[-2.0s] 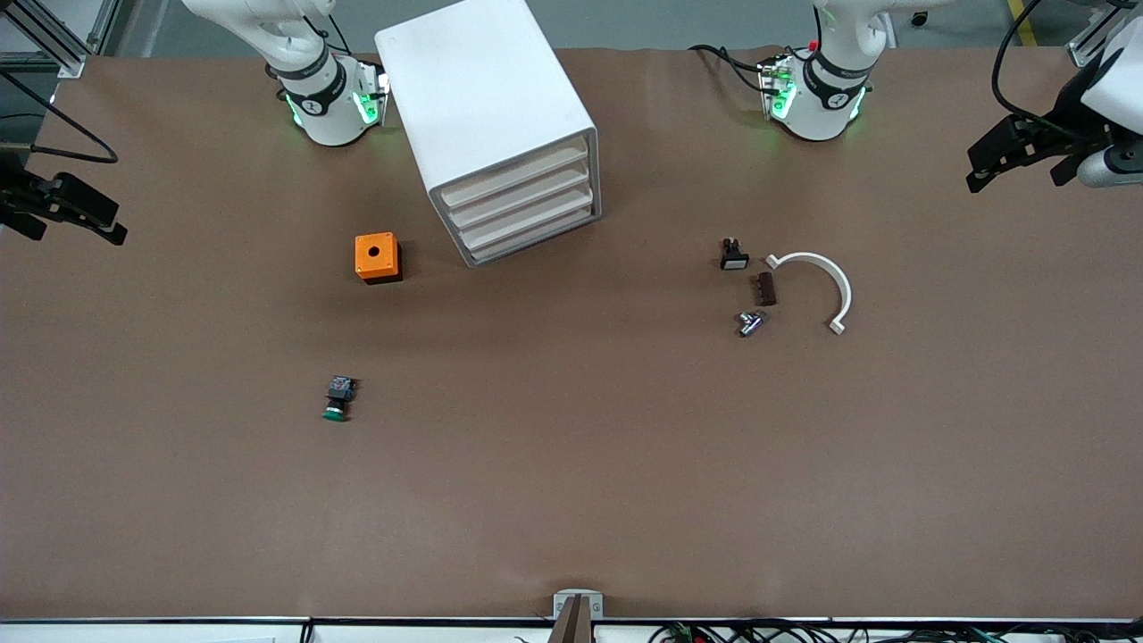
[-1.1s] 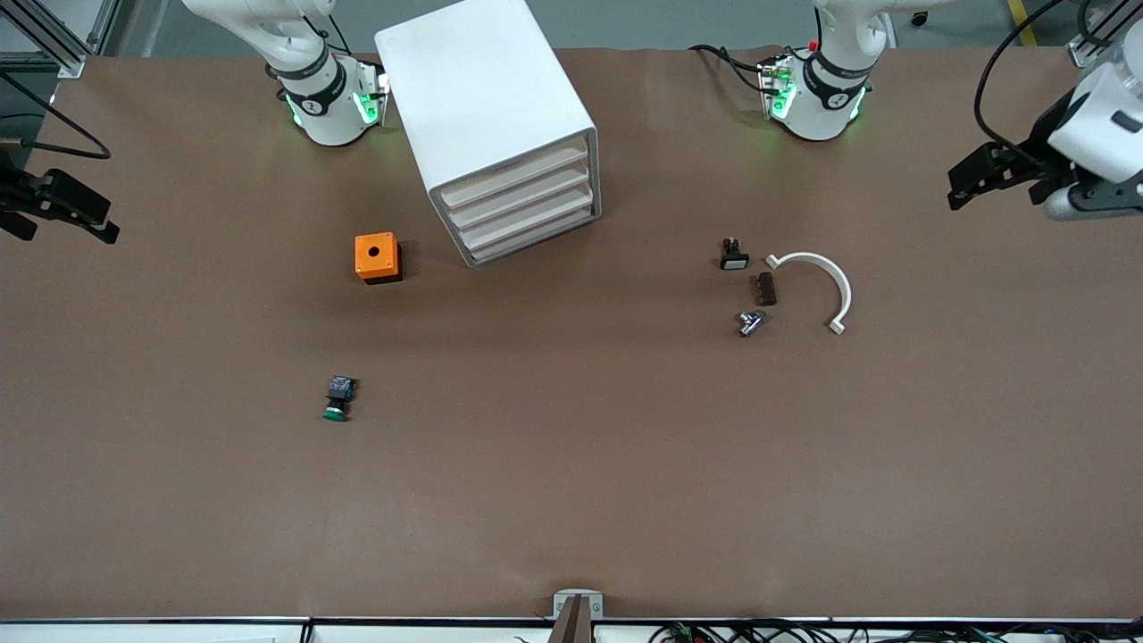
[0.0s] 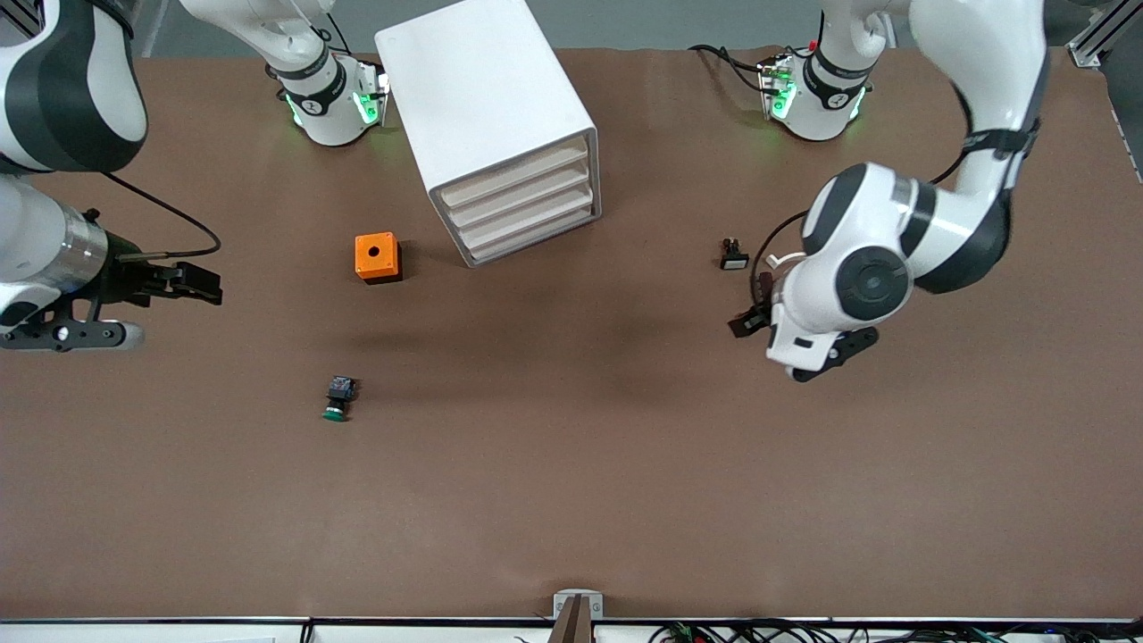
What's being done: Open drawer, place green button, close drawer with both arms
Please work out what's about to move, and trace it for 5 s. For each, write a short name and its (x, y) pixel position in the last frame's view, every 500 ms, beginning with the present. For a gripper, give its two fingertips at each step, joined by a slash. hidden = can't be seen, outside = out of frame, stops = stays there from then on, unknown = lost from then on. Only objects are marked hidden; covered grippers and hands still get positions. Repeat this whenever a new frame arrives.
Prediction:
green push button: (339, 398) (339, 398) (339, 398) (339, 398) (339, 398) (339, 398) (339, 398) (339, 398) (339, 389) (336, 342) (417, 271)
white drawer: (502, 177) (502, 177) (502, 177) (502, 177) (502, 177) (502, 177) (504, 180) (507, 187) (525, 221) (538, 243) (542, 251)
robot's left gripper: (742, 321)/(790, 293) (669, 316)/(697, 274) (600, 281)/(613, 236) (565, 264)/(567, 222) (552, 243)/(545, 205) (548, 232)/(542, 207) (536, 215)/(532, 200) (538, 220)/(537, 215) (560, 261)/(559, 257) (573, 282)/(572, 277) (592, 327)/(587, 290)
robot's right gripper: (151, 299)/(217, 297) (212, 329)/(272, 328) (273, 344)/(325, 348) (312, 369)/(359, 372) (322, 374)/(367, 380) (320, 377)/(364, 384) (325, 380)/(361, 387) (333, 382)/(353, 385) (335, 373)/(355, 377) (332, 318)/(355, 324) (421, 238)/(442, 251)

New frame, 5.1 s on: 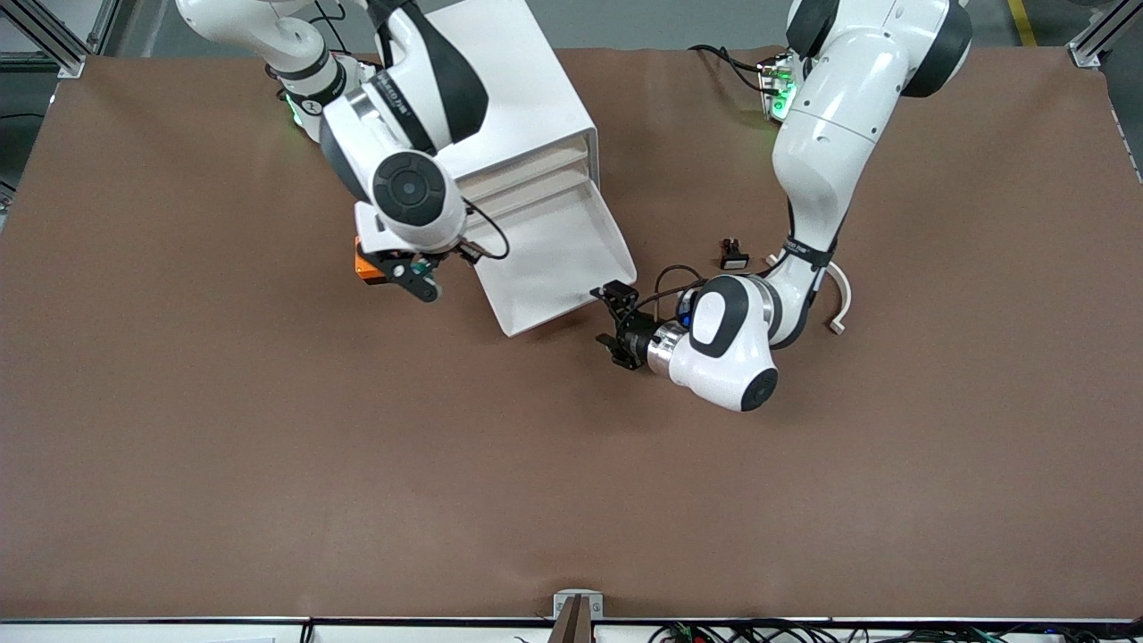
green push button: (429, 261) (473, 261) (510, 263) (524, 265) (530, 263) (530, 261) (530, 261) (530, 261) (530, 261) (524, 247) (511, 222)
white drawer: (543, 252) (543, 252) (543, 252) (543, 252) (543, 252) (543, 252) (542, 251) (540, 247) (538, 244) (530, 229) (515, 202)
robot's left gripper: (598, 334)/(592, 293) (692, 386)/(681, 336) (785, 411)/(770, 355) (786, 407)/(791, 350) (766, 388)/(797, 343) (718, 366)/(757, 333) (676, 346)/(719, 322) (636, 328)/(679, 310) (607, 303)/(651, 289) (592, 278)/(637, 268) (575, 250)/(619, 243)
robot's right gripper: (436, 231)/(456, 245) (491, 231)/(505, 249) (520, 242)/(533, 260) (537, 247)/(549, 264) (542, 250)/(554, 267) (541, 249)/(555, 268) (529, 231)/(558, 269) (451, 227)/(489, 267) (326, 238)/(382, 264) (217, 241)/(280, 250) (160, 234)/(224, 237)

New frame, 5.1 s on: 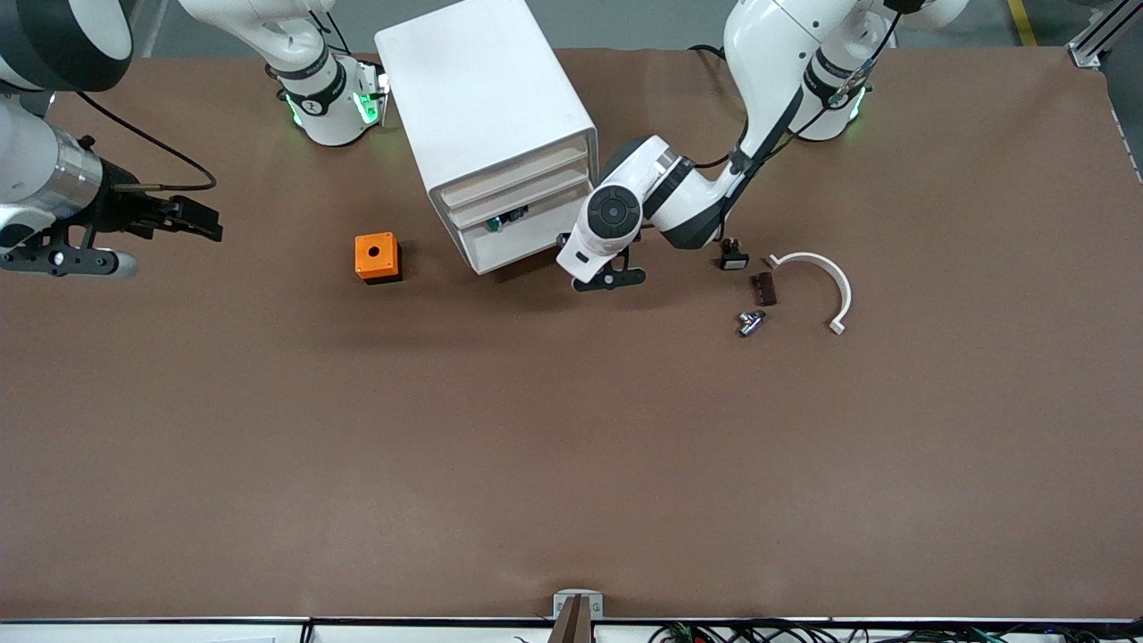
robot's left gripper: (573, 245)/(617, 239) (560, 224)/(604, 218) (558, 217)/(601, 212) (573, 247)/(616, 238) (645, 317)/(691, 298) (752, 350)/(803, 332) (860, 335)/(915, 312) (949, 282)/(1016, 258) (1005, 246)/(1082, 231) (1008, 219)/(1088, 205) (985, 200)/(1062, 193)
robot's right gripper: (153, 231)/(217, 233) (120, 219)/(185, 218) (58, 205)/(133, 203) stops

